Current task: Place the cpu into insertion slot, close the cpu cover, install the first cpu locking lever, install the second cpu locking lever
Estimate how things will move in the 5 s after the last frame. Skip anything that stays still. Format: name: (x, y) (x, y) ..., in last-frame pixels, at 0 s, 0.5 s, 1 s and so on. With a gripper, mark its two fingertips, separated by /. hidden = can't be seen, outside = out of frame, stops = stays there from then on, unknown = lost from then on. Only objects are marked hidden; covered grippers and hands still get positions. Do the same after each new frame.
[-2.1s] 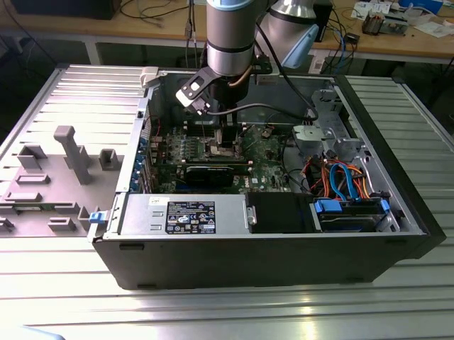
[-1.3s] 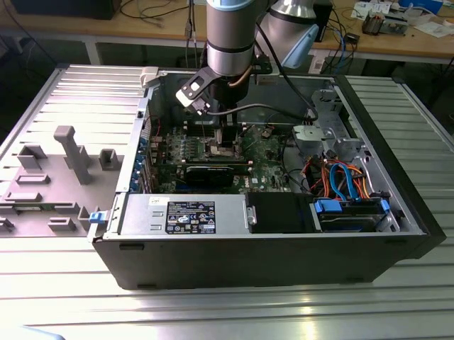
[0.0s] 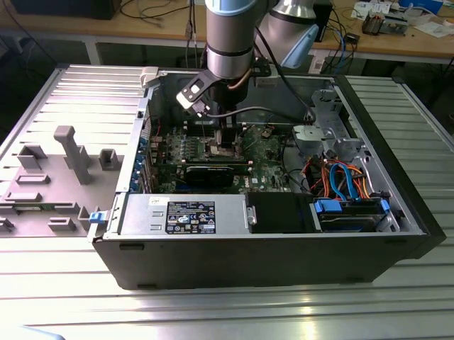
gripper: (225, 155)/(224, 140) (224, 157)/(223, 142) (222, 159)/(221, 144) (222, 161)/(221, 146) (220, 162)/(220, 148) stops

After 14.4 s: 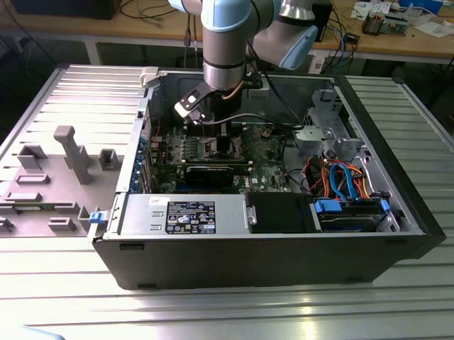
gripper: (221, 165)/(220, 151) (221, 165)/(220, 150) (221, 165)/(220, 150) (221, 165)/(220, 149) (221, 164)/(220, 148) (220, 161)/(219, 145) (220, 160)/(219, 146) (221, 155)/(220, 151) stops

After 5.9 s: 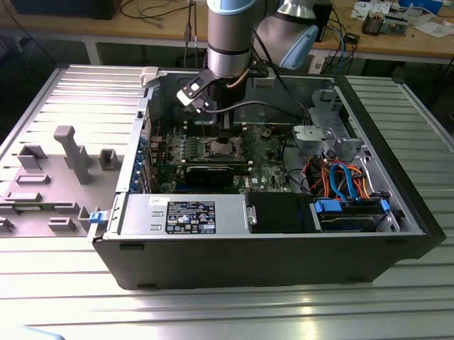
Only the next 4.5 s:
gripper: (222, 151)/(222, 151) (223, 147)/(223, 146) (223, 143)/(223, 142) (223, 143)/(223, 142) (224, 143)/(224, 142) (229, 143)/(229, 143) (230, 141)/(230, 140) (238, 141)/(238, 141) (239, 136)/(239, 136) (245, 136)/(245, 136)

